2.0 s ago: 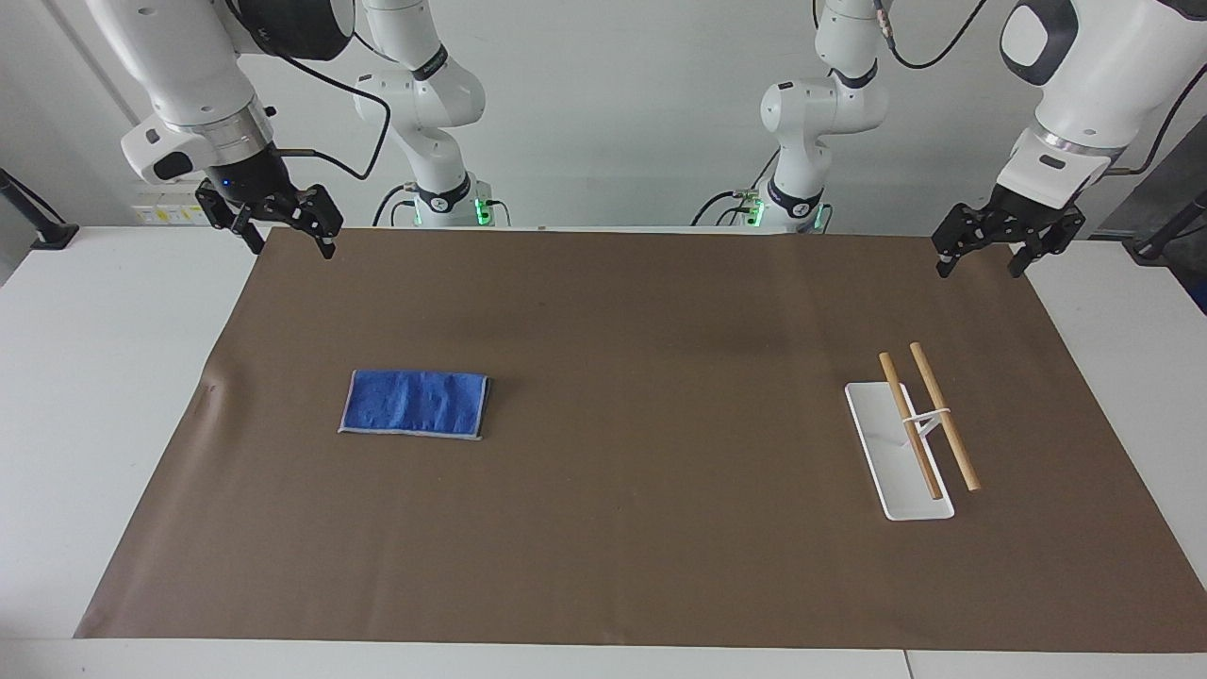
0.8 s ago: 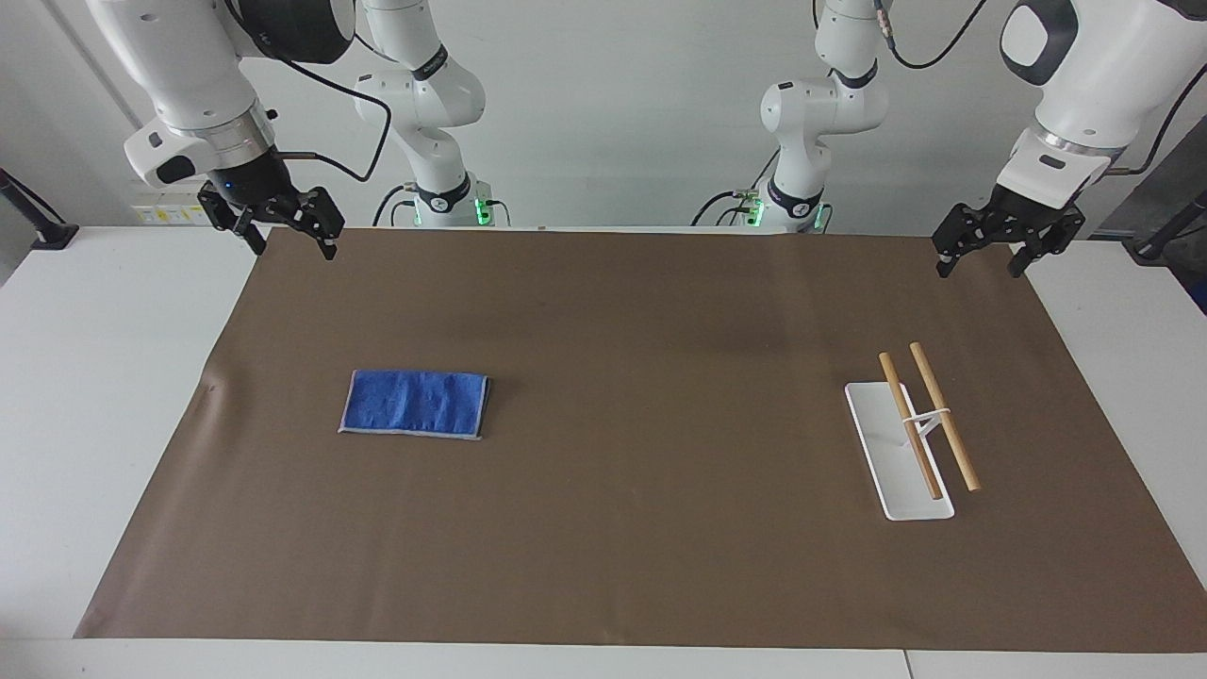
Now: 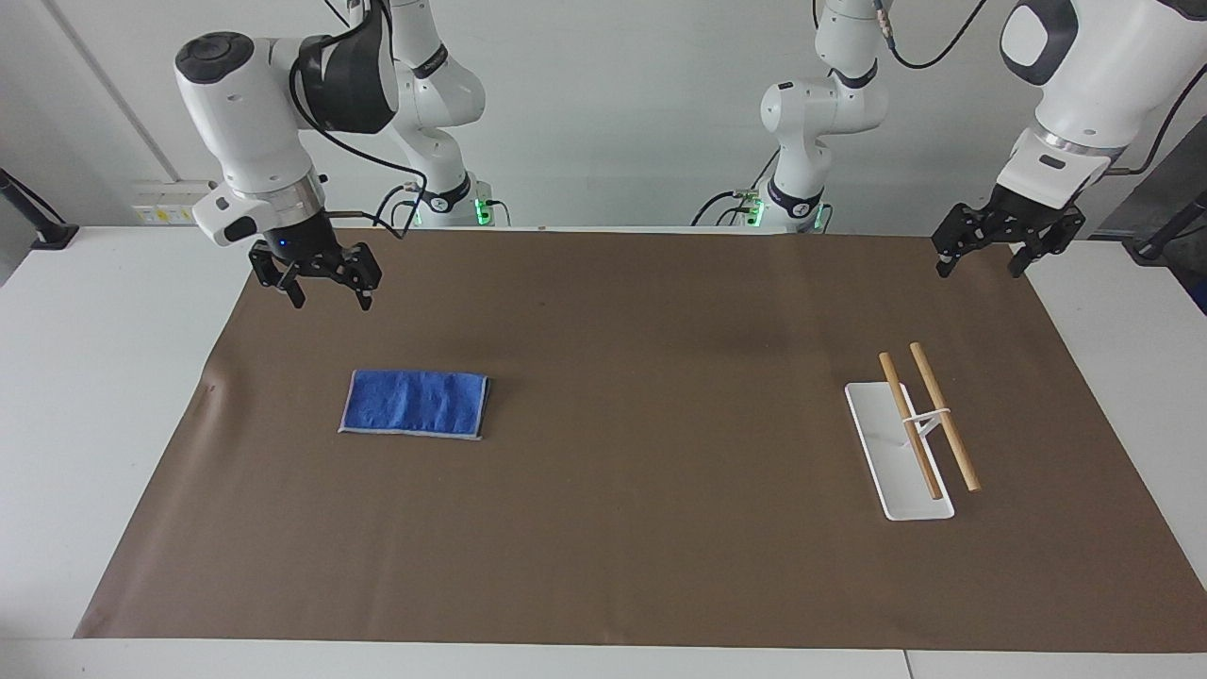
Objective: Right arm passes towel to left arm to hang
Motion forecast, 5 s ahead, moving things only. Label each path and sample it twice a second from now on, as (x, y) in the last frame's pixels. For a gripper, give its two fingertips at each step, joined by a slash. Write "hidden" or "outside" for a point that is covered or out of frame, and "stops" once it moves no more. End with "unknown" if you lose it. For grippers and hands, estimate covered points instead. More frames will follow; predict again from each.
blue towel: (415, 404) (415, 404) (415, 404) (415, 404) (418, 407) (451, 407) (545, 369) (620, 324) (696, 275) (729, 256) (737, 253)
robot's left gripper: (946, 272)/(1012, 272) (946, 272)/(1012, 272) (946, 272)/(1012, 272) (946, 272)/(1012, 272) (946, 272)/(1012, 272) (946, 272)/(1012, 272) (946, 271)/(1012, 271) (949, 254)/(1014, 253) (914, 258)/(969, 259) (849, 268)/(877, 259) (802, 272)/(806, 250)
robot's right gripper: (301, 302)/(363, 304) (353, 377)/(409, 378) (375, 397)/(426, 397) (380, 406)/(428, 406) (410, 409)/(417, 409) (455, 395)/(457, 395) (537, 356)/(539, 355) (632, 301)/(633, 300) (702, 252)/(703, 250) (725, 243)/(726, 242) (730, 242)/(730, 240)

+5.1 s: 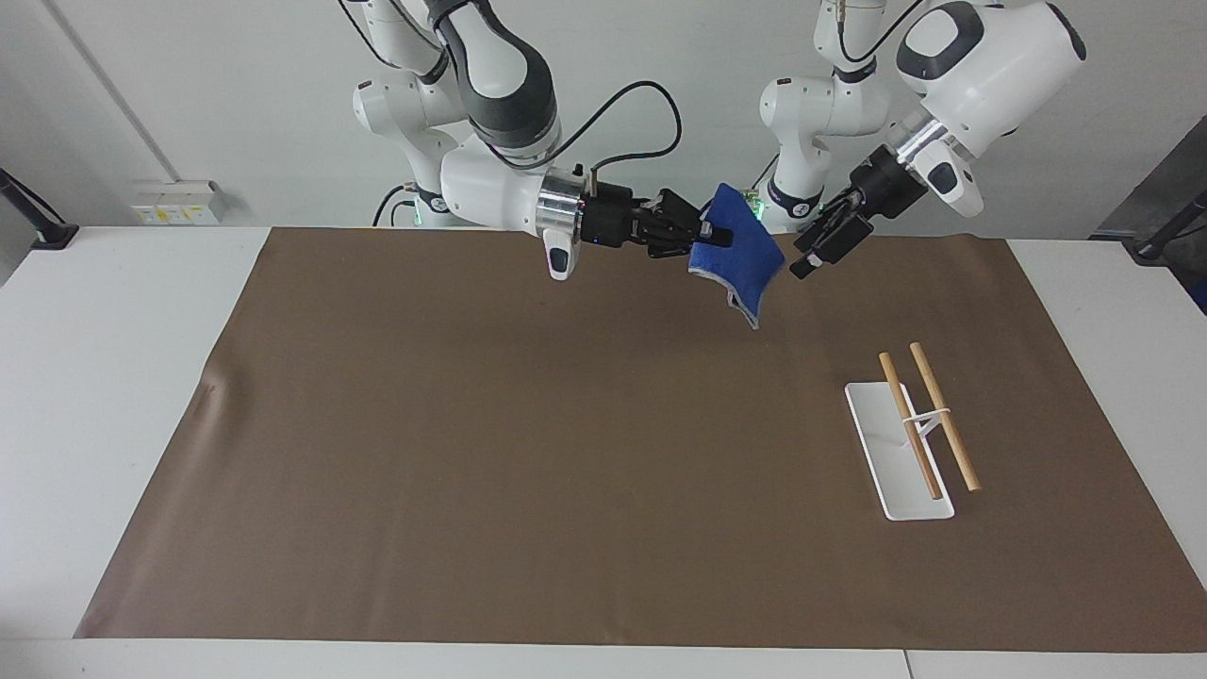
blue towel: (737, 253) (737, 253) (730, 254) (743, 283) (792, 328) (824, 381) (874, 408) (930, 417) (942, 413) (931, 416) (917, 421)
robot's left gripper: (798, 272)/(800, 249) (768, 280)/(764, 260) (756, 274)/(756, 274) (787, 282)/(787, 281) (813, 296)/(813, 296) (855, 362)/(855, 361) (925, 403)/(925, 402) (1006, 402)/(1006, 401) (1023, 397)/(1023, 396) (1026, 395)/(1023, 393) (1051, 400)/(1029, 372)
robot's right gripper: (730, 241)/(731, 240) (730, 241)/(731, 240) (730, 243)/(730, 241) (692, 283)/(710, 260) (583, 345)/(634, 315) (497, 364)/(557, 354) (403, 325)/(467, 325) (313, 278)/(382, 285) (270, 242)/(337, 248) (277, 237)/(343, 242) (248, 244)/(316, 249)

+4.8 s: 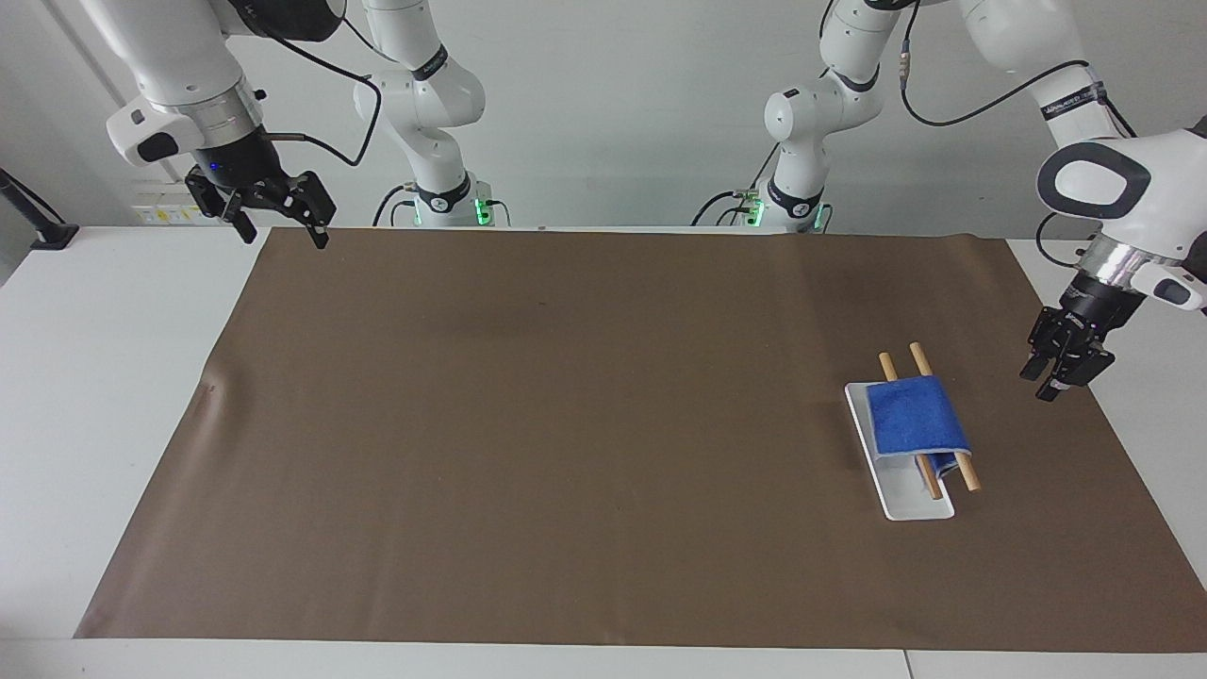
robot's left gripper: (1046, 397)/(1032, 381) (1055, 399)/(1029, 367) (1022, 382)/(1005, 352) (891, 352)/(916, 325) (852, 326)/(893, 307) (886, 305)/(944, 298) (898, 280)/(958, 272) (915, 275)/(974, 267) (936, 271)/(1000, 270) (937, 267)/(1003, 266) (935, 261)/(1002, 260)

